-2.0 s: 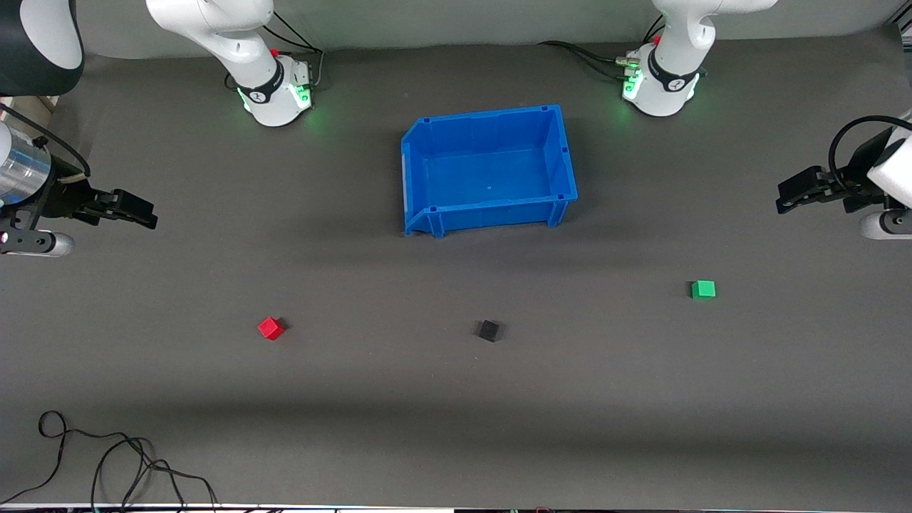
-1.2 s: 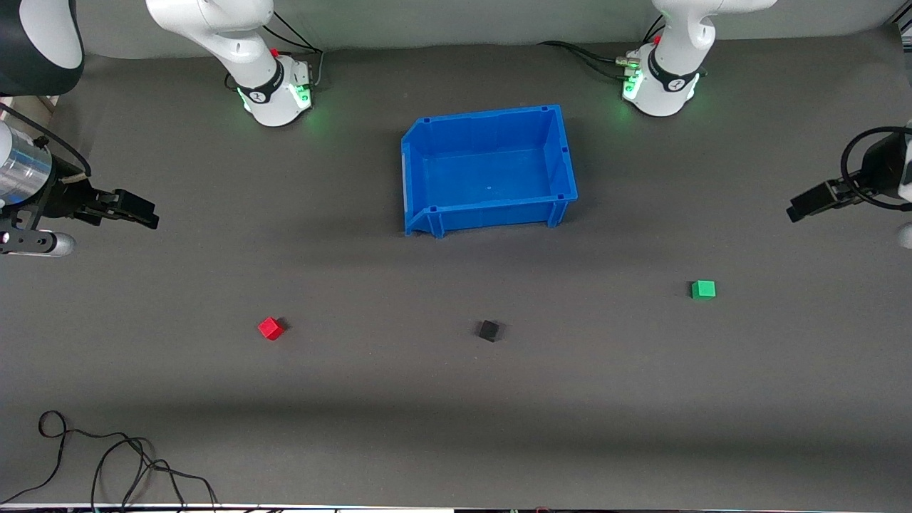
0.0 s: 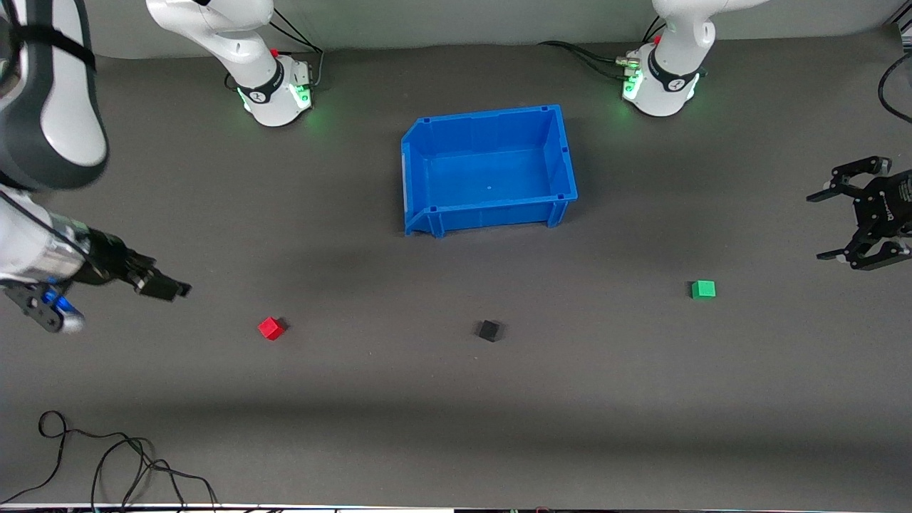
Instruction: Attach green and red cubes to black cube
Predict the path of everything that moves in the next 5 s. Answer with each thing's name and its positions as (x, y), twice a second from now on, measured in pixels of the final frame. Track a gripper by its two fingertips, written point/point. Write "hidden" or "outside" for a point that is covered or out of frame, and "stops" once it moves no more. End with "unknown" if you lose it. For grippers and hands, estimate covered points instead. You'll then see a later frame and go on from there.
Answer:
red cube: (271, 329) (271, 329) (271, 329) (271, 329) (271, 329) (274, 329) (275, 331) (309, 341) (358, 345) (411, 340) (447, 338)
green cube: (704, 289) (704, 289) (704, 289) (704, 289) (704, 289) (704, 289) (703, 287) (709, 299) (696, 312) (657, 324) (608, 330)
robot's left gripper: (819, 256)/(809, 203) (781, 274)/(771, 228) (741, 287)/(735, 248) (721, 296)/(717, 259) (718, 305)/(712, 268) (713, 305)/(706, 269) (705, 296)/(702, 279) (714, 309)/(711, 293) (715, 324)/(713, 307) (658, 336)/(656, 318) (604, 339)/(603, 322)
robot's right gripper: (157, 267)/(188, 292) (204, 289)/(230, 319) (247, 307)/(270, 336) (250, 316)/(272, 343) (256, 319)/(277, 346) (269, 329)/(279, 342) (270, 329)/(279, 342) (306, 337)/(312, 352) (354, 340)/(356, 357) (413, 333)/(412, 350) (449, 335)/(445, 352)

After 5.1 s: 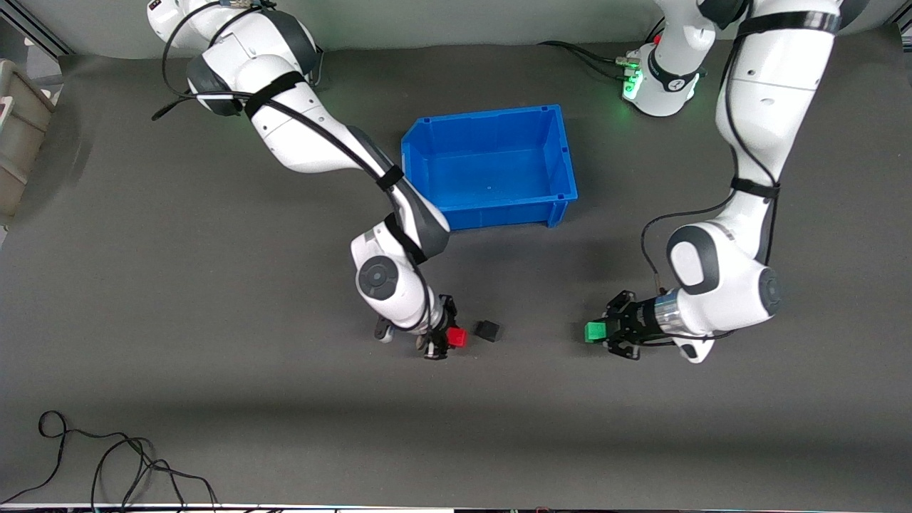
red cube: (456, 338) (461, 334) (466, 330) (470, 328) stops
green cube: (596, 332) (587, 333) (578, 334) (569, 335) (559, 334) (536, 330) (519, 329) (507, 333) stops
robot's left gripper: (596, 342)/(596, 325) (580, 346)/(580, 329) (573, 345)/(574, 329) (569, 345)/(569, 328) (560, 345)/(560, 328) (536, 340)/(534, 324) (522, 339)/(519, 323) (507, 343)/(505, 327) (505, 349)/(501, 318) (547, 364)/(541, 324) (655, 349)/(656, 305)
robot's right gripper: (455, 331)/(452, 348) (464, 321)/(461, 337) (465, 321)/(461, 337) (471, 321)/(468, 337) (472, 322)/(469, 338) (472, 322)/(469, 338) (472, 322)/(469, 338) (472, 322)/(468, 338) (471, 322)/(468, 338) (473, 319)/(468, 346) (457, 311)/(459, 352)

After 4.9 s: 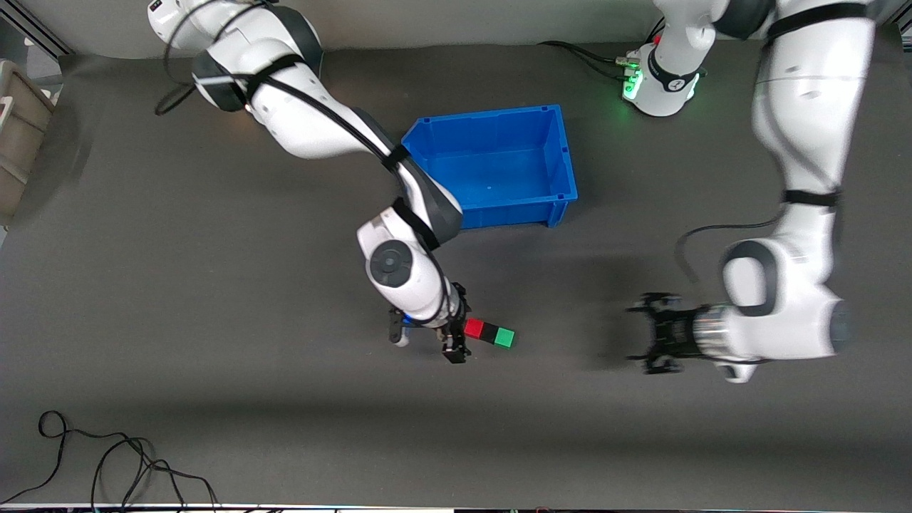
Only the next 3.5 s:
robot's left gripper: (632, 355)/(631, 312) (739, 305)/(755, 265) (782, 258)/(820, 233) (783, 216)/(839, 212) (767, 219)/(825, 220) (763, 224)/(821, 225) (763, 224)/(821, 225) (768, 222)/(828, 223)
robot's right gripper: (467, 313)/(467, 353) (347, 273)/(365, 318) (168, 235)/(205, 266) (46, 234)/(94, 243) (67, 246)/(121, 251) (62, 241)/(113, 243) (56, 229)/(107, 230) (78, 226)/(129, 226)

